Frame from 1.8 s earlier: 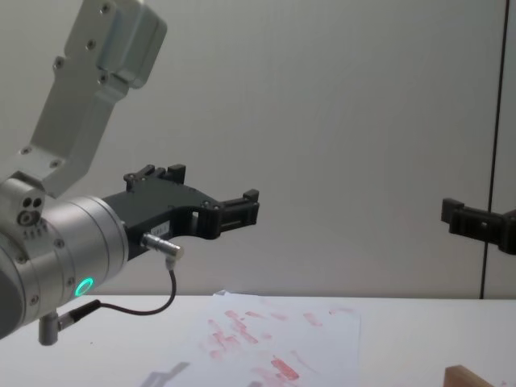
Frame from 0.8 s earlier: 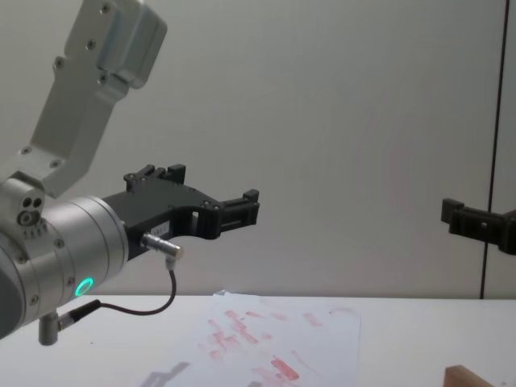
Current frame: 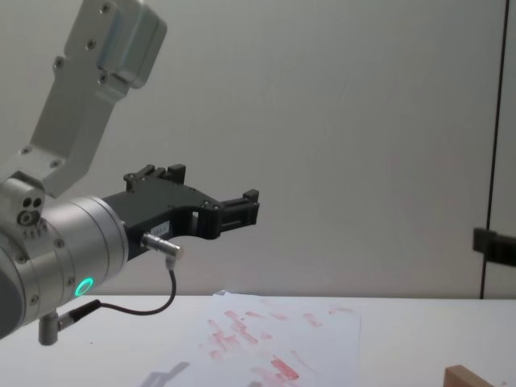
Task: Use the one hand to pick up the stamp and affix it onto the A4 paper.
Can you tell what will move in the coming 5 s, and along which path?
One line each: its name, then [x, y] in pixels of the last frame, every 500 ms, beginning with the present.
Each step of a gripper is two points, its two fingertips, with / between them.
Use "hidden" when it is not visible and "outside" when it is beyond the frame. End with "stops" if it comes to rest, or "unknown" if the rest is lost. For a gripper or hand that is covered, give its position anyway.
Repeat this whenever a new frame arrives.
wooden block stamp: [469, 385] [469, 385] [469, 385] [469, 385] [469, 385] [469, 385] [472, 385] [472, 385] [466, 368] [445, 333] [359, 282]
robot's right gripper: [473, 239]/outside [493, 315]/outside [476, 367]/outside outside outside/[500, 372] outside/[490, 377] outside/[475, 383] outside/[473, 385] outside [435, 334]/[450, 328] [339, 251]/[354, 248]

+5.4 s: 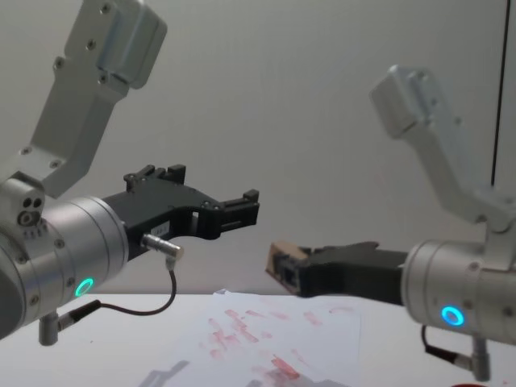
wooden block stamp: [287, 266] [281, 326] [275, 376] [274, 374] [290, 331] [360, 257] [459, 293] [485, 317] [493, 354] hidden hidden
robot's right gripper: [274, 264]/[289, 259] [261, 322]/[274, 314] [264, 378]/[277, 369] outside/[276, 381] [269, 320]/[282, 314] [349, 253]/[363, 249] [445, 288]/[459, 283] [473, 314]/[487, 308] [480, 353]/[494, 346] [466, 368]/[490, 356] [448, 379]/[502, 352]

